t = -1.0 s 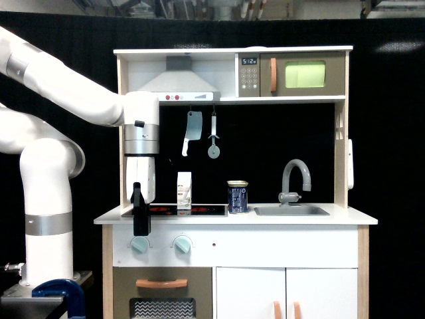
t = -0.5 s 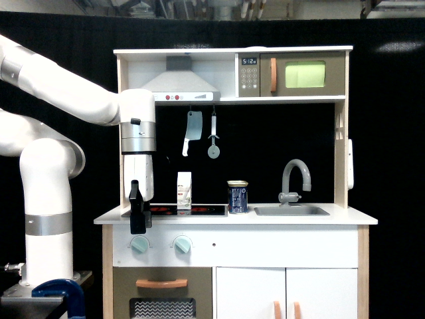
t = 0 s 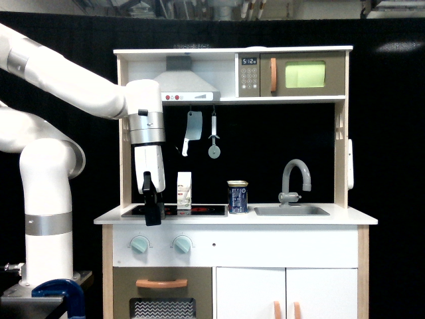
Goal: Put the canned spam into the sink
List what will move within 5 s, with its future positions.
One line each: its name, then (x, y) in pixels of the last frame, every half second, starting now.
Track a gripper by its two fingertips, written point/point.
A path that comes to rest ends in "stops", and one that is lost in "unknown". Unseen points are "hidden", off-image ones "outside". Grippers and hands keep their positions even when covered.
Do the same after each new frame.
gripper: (161, 213)/(156, 219) (184, 199)/(197, 203) (193, 188)/(221, 191) (207, 176)/(240, 178) (222, 171)/(256, 174) (222, 173)/(254, 177) (218, 177)/(250, 181) (221, 179)/(252, 183) (226, 182)/(256, 185) (225, 183)/(255, 187) (234, 187)/(241, 188)

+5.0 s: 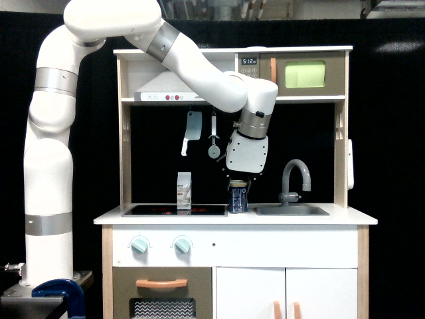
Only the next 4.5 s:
blue spam can: (238, 197) (244, 192) (264, 194) (269, 199) (275, 205) (280, 210) (279, 211) stops
gripper: (234, 187)/(241, 188) (243, 184)/(243, 184) (261, 184)/(261, 184) (274, 186)/(274, 186) (265, 184)/(287, 186) (258, 183)/(288, 186) (250, 180)/(280, 183) (236, 173)/(267, 177) (227, 171)/(259, 175) (226, 171)/(259, 175)

